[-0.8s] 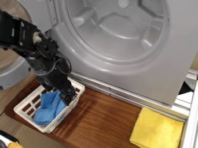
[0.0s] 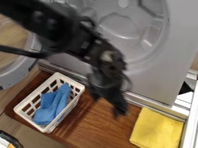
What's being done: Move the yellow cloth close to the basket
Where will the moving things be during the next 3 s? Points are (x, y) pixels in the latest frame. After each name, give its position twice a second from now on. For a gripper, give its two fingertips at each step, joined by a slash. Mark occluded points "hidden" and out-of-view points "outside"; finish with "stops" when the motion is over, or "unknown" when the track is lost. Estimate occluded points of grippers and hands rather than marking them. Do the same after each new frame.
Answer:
yellow cloth: (157, 131) (157, 131) (151, 130) (143, 129) (136, 127) (111, 120) (93, 121)
black robot gripper: (95, 101)/(115, 118) (126, 116)/(148, 135) (129, 121)/(150, 139) (125, 124)/(145, 141) (121, 126)/(140, 142) (97, 118)/(114, 132) (80, 116)/(98, 129)

